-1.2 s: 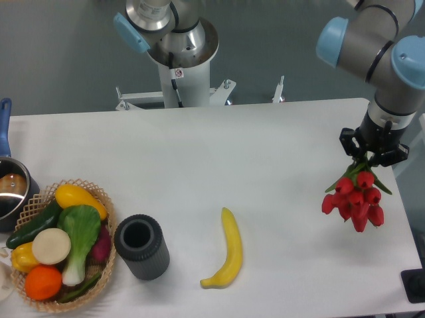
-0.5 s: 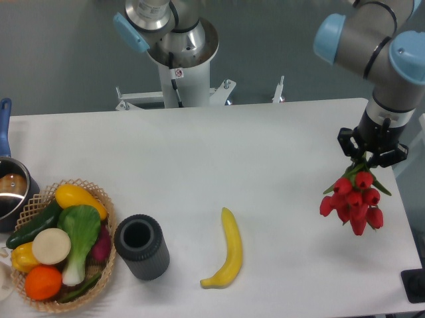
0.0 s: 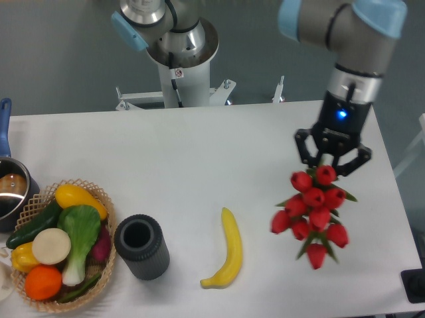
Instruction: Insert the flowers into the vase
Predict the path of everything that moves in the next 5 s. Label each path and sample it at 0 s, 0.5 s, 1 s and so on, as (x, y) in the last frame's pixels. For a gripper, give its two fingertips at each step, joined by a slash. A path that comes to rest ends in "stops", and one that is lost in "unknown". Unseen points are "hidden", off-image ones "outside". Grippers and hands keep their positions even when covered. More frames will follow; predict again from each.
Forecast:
red tulip bouquet: (314, 209) (270, 185) (220, 164) (185, 147) (149, 156) (122, 191) (120, 210) (120, 226) (123, 233) (128, 234) (130, 233)
gripper: (321, 186)/(321, 186) (276, 176)/(276, 176) (223, 169)/(223, 169) (202, 151)/(202, 151) (149, 164)/(149, 164) (131, 201)/(131, 201) (131, 212)/(131, 212) (129, 227)/(128, 226) (133, 232)/(131, 228) (141, 239)/(135, 227) (172, 241)/(147, 205)

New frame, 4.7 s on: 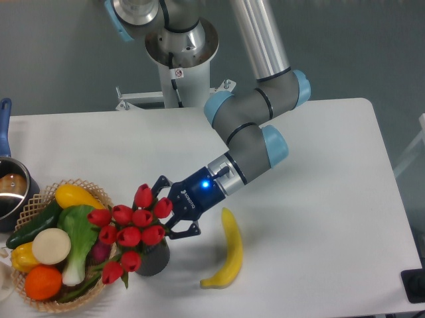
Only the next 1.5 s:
dark ribbed cylindrical vase: (144, 245) (146, 248) (148, 251) (149, 252)
gripper: (150, 244)/(135, 218) (179, 235)/(153, 201) (182, 233)/(154, 200) (205, 228)/(174, 198)

